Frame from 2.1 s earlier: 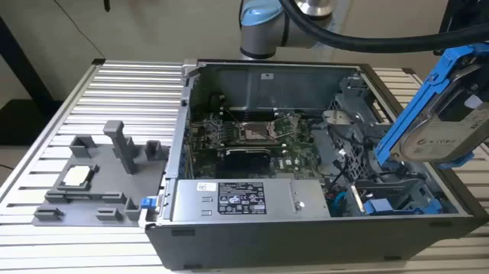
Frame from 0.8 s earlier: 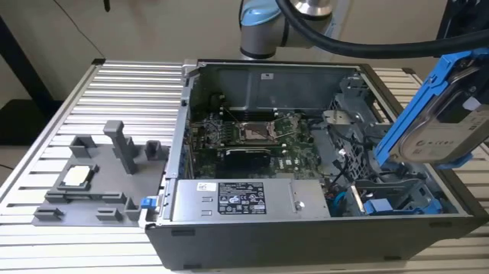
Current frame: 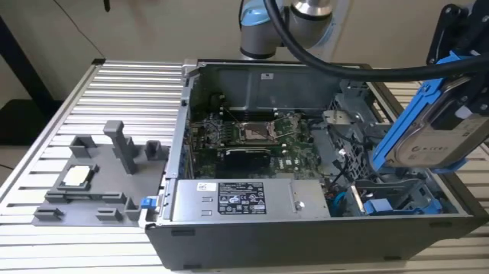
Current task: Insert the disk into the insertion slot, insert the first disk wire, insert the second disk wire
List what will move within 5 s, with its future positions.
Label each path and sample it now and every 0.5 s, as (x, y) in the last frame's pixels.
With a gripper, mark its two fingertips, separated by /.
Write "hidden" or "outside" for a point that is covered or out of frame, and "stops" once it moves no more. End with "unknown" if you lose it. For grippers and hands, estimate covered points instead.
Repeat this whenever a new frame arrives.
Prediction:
hard disk in blue caddy: (441, 119) (436, 124) (432, 126) (428, 127) (423, 127) (421, 131) (419, 134) (418, 138) (416, 142) (415, 146) (414, 151)
gripper: (428, 112)/(440, 126) (424, 117)/(436, 131) (420, 120)/(432, 134) (416, 120)/(427, 134) (411, 120)/(422, 133) (409, 123)/(419, 136) (409, 126)/(419, 139) (409, 130)/(419, 143) (408, 134)/(418, 148) (407, 139)/(418, 153) (406, 143)/(416, 156)

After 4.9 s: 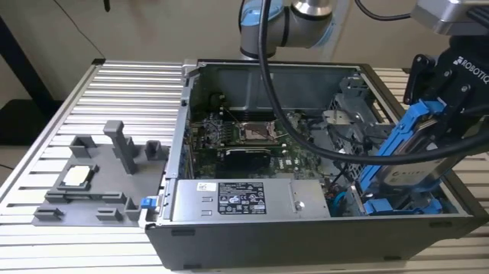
hard disk in blue caddy: (414, 150) (413, 153) (411, 156) (410, 158) (408, 160) (406, 163) (404, 167) (402, 170) (402, 173) stops
gripper: (406, 142)/(416, 156) (405, 145)/(415, 159) (403, 148)/(413, 161) (402, 150)/(412, 164) (400, 152)/(409, 166) (398, 155)/(407, 169) (395, 159)/(404, 173) (393, 163)/(402, 176) (392, 164)/(401, 177) (392, 164)/(401, 177) (390, 160)/(404, 181)

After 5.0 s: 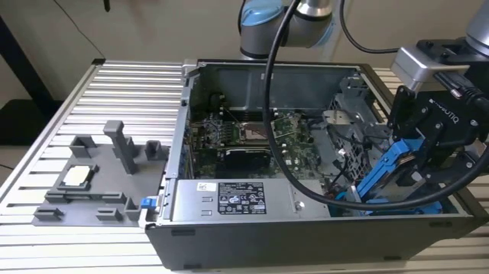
hard disk in blue caddy: (401, 176) (401, 176) (401, 176) (401, 176) (401, 176) (400, 176) (395, 182) (390, 190) (386, 202) stops
gripper: (390, 160)/(404, 181) (390, 160)/(404, 181) (389, 157)/(406, 183) (389, 156)/(407, 184) (389, 152)/(410, 183) (386, 144)/(404, 175) (383, 137)/(399, 168) (386, 134)/(403, 165) (391, 136)/(410, 168) (398, 135)/(418, 166) (402, 133)/(423, 163)

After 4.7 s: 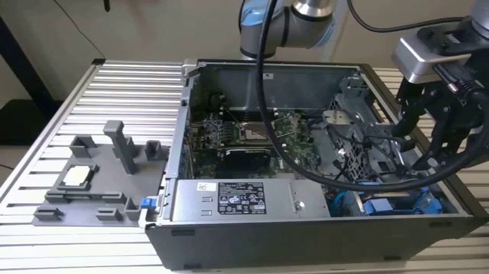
gripper: (400, 134)/(420, 165) (403, 132)/(423, 162) (403, 133)/(423, 162) (403, 134)/(424, 163) (405, 139)/(420, 160) (407, 142)/(417, 157) (407, 142)/(418, 157) (410, 146)/(415, 154) (411, 147)/(414, 153) (415, 149)/(419, 155) (416, 151)/(419, 156)

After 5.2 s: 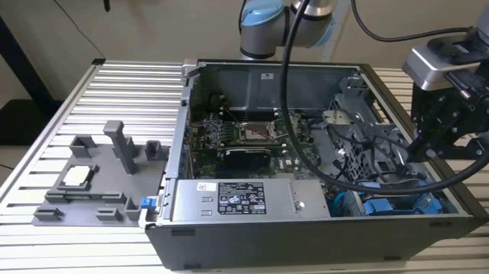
gripper: (415, 152)/(419, 157) (413, 154)/(417, 159) (412, 156)/(416, 162) (410, 160)/(414, 165) (411, 162)/(415, 167) (411, 164)/(415, 169) (410, 167)/(413, 173) (411, 171)/(414, 176) (410, 173)/(414, 178) stops

